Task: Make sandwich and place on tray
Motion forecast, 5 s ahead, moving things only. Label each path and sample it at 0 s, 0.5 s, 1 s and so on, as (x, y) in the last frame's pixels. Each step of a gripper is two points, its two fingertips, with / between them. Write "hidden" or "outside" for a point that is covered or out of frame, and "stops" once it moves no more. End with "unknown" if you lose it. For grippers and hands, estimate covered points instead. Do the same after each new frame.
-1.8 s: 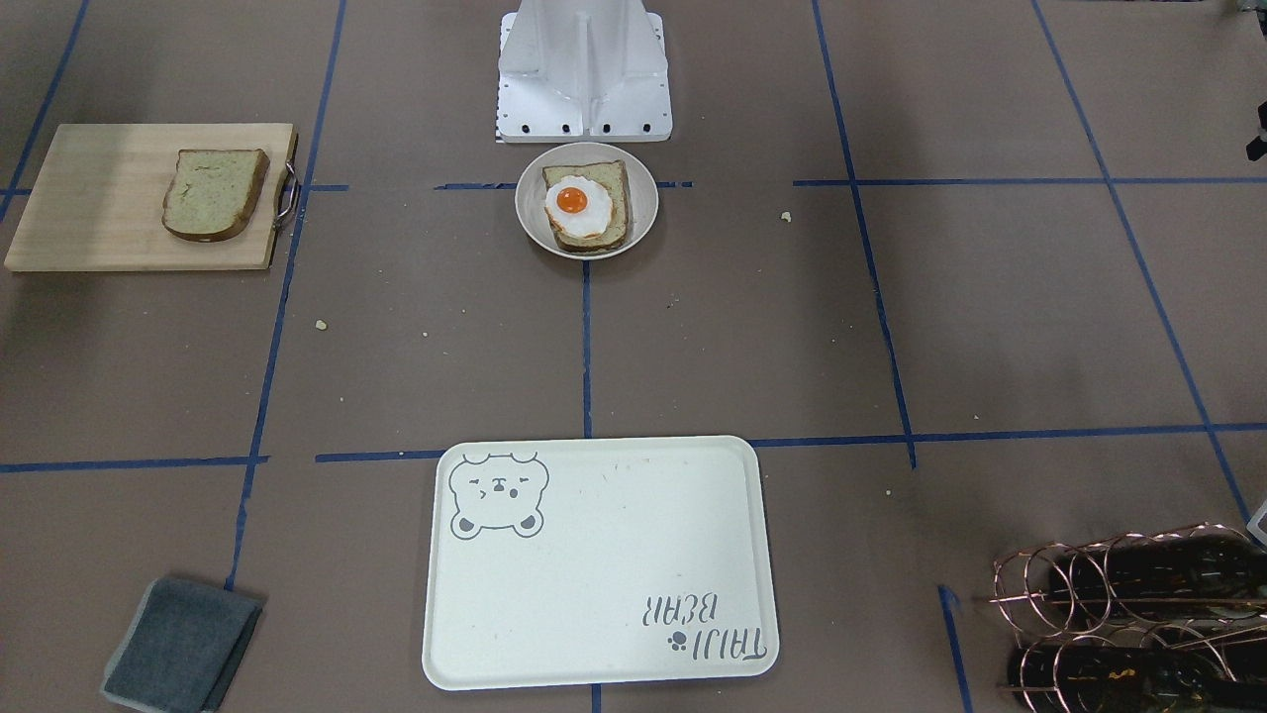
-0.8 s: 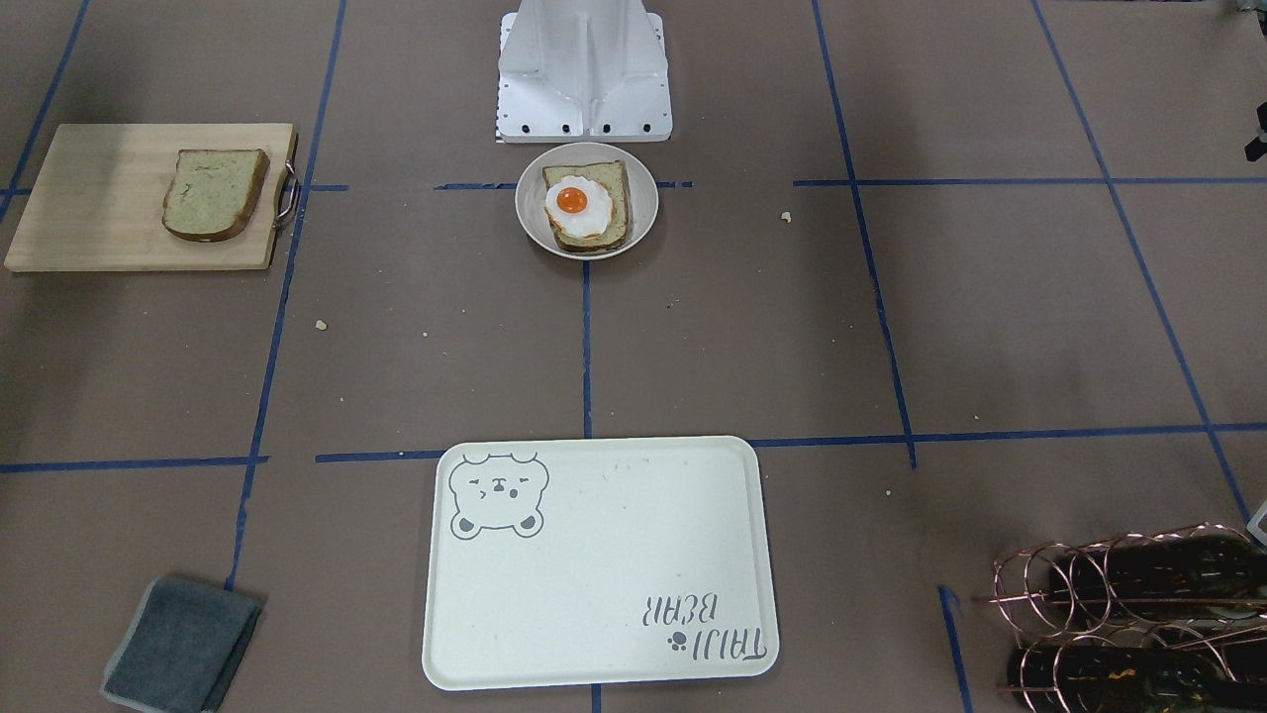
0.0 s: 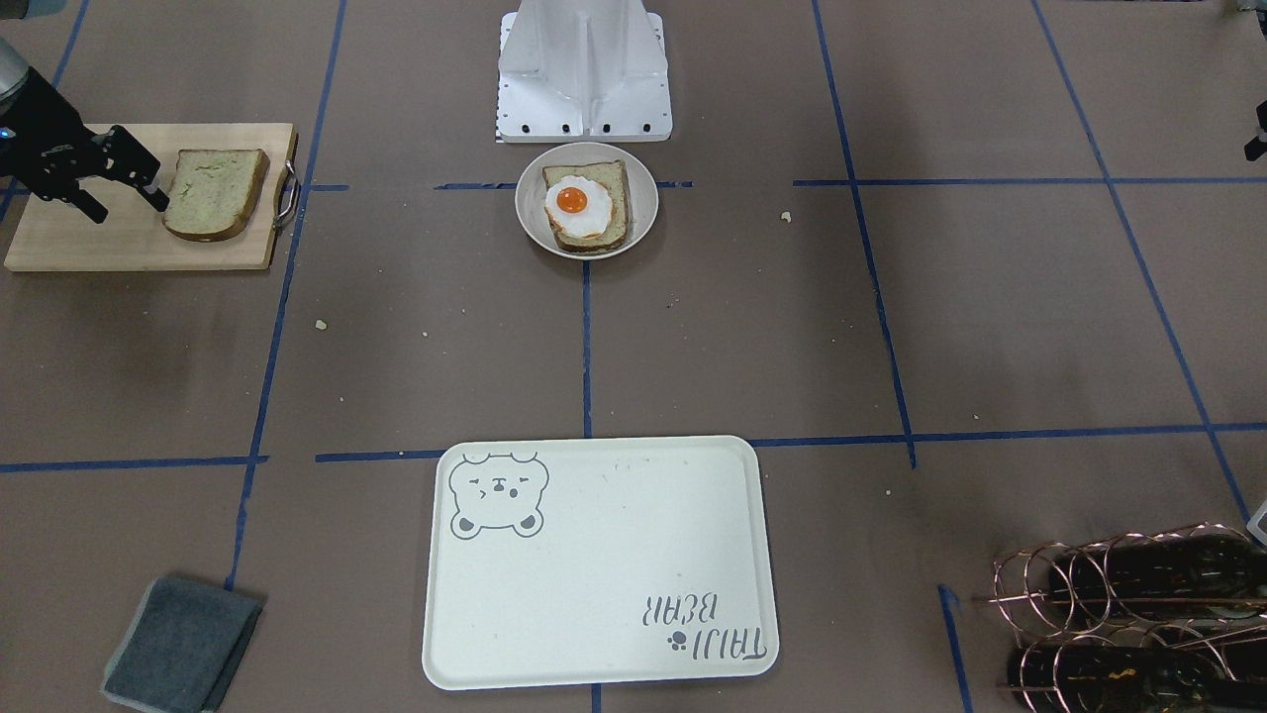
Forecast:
plain bread slice: (214, 192) (214, 192) (214, 192) (220, 191) (228, 189) (299, 182) (410, 171) (520, 160) (553, 166) (575, 175) (588, 180)
robot's right gripper: (163, 208)/(104, 219) (192, 211)/(147, 219) (191, 205)/(154, 212) (188, 205)/(162, 210) (182, 205)/(178, 206) (225, 171)/(221, 173) (339, 152)/(337, 154) (481, 162)/(479, 164) (553, 171)/(551, 173) (560, 176)/(545, 187) (553, 175)/(501, 201)

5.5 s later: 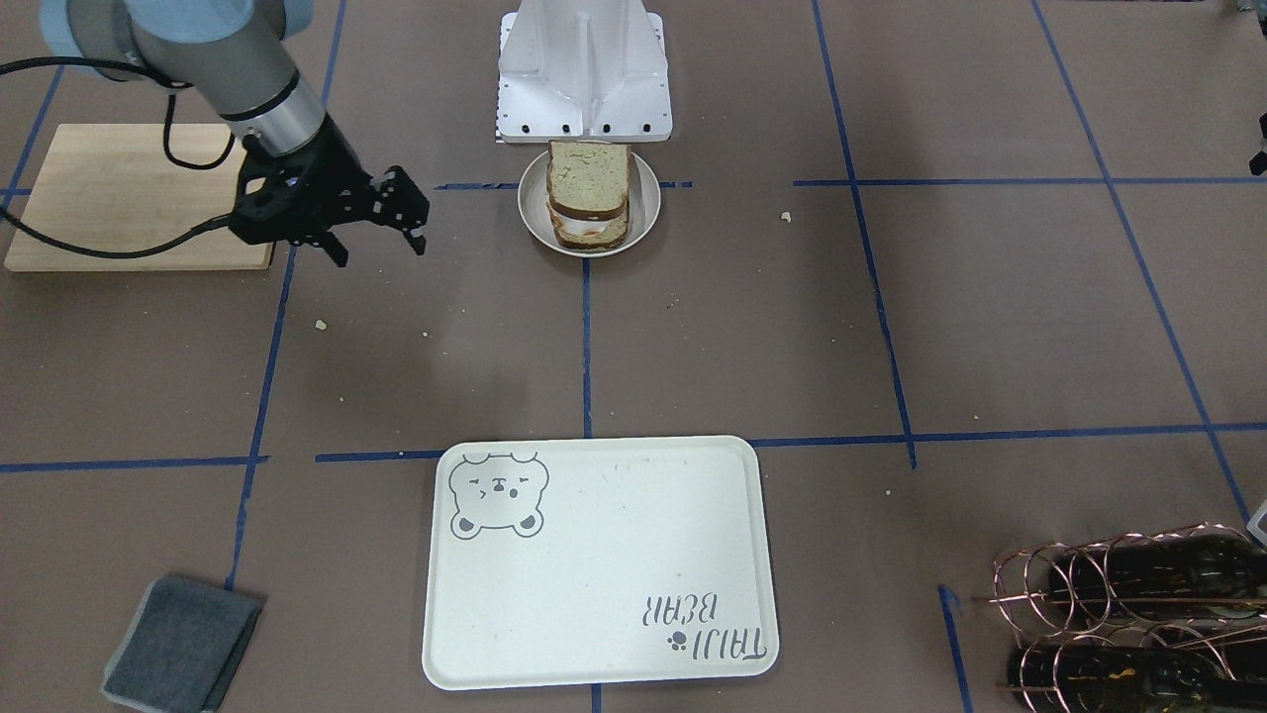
plain bread slice: (588, 180) (588, 180) (588, 180) (588, 180) (588, 180) (588, 180) (588, 180) (579, 174) (567, 206) (550, 315) (551, 408)
round white plate: (586, 200) (586, 200) (586, 200) (586, 200) (586, 200) (586, 200) (586, 200) (579, 195) (570, 227) (556, 337) (557, 429)
bread slice with fried egg: (586, 206) (586, 206) (586, 206) (586, 206) (586, 206) (586, 206) (586, 206) (579, 201) (570, 234) (558, 345) (559, 437)
robot's left gripper: outside outside (1206, 283)/(1124, 232) (913, 237)/(852, 198) (742, 190)/(685, 166) (682, 203)/(640, 193) (673, 212)/(646, 206) (658, 209)/(656, 209) (643, 203)/(640, 203) (638, 297)/(635, 296) (643, 470)/(640, 469)
robot's right gripper: (422, 250)/(351, 261) (162, 279)/(75, 297) outside outside outside outside outside stops

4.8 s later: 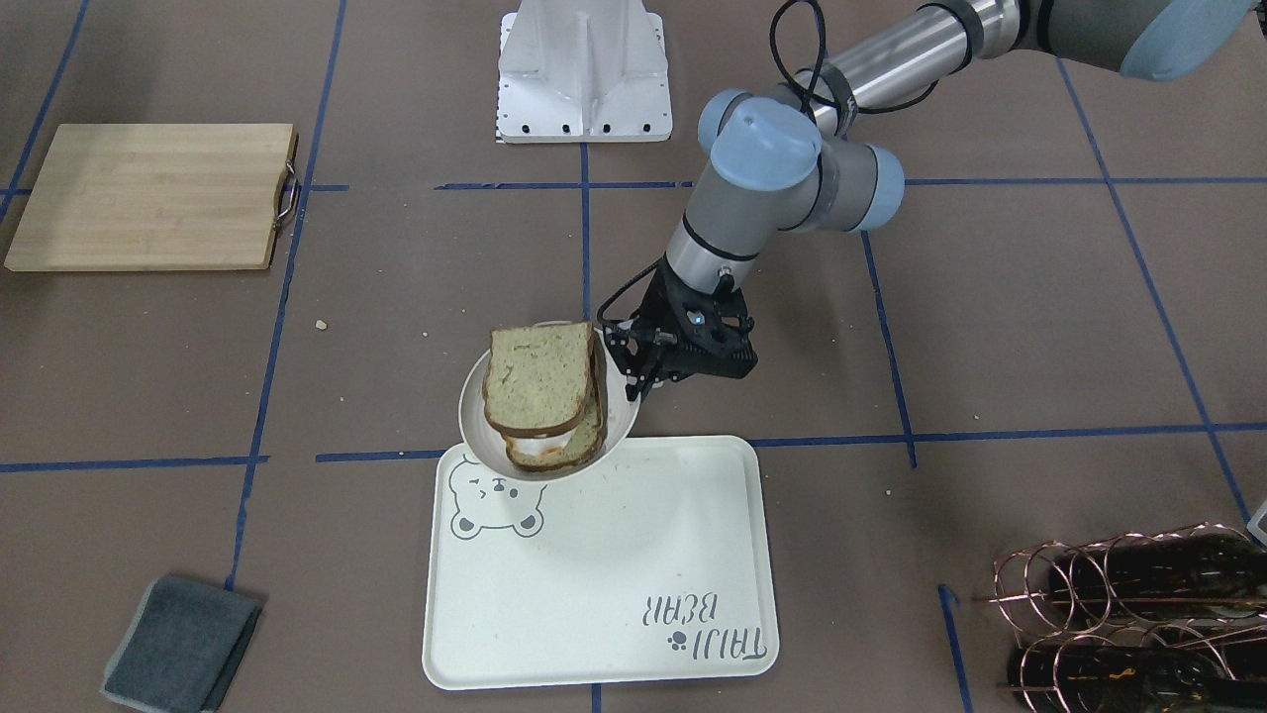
plain bread slice: (541, 380) (566, 449) (591, 518) (596, 531) stops
round white plate: (548, 402) (571, 468) (594, 534) (598, 547) stops
bread slice with fried egg: (550, 412) (572, 475) (594, 538) (598, 551) stops
robot's left gripper: (636, 400)/(633, 400) (674, 527)/(671, 526) (692, 537)/(677, 534) (808, 489)/(730, 469) (1000, 373)/(919, 339) (1239, 306)/(1153, 274) outside/(1259, 214) outside outside stops

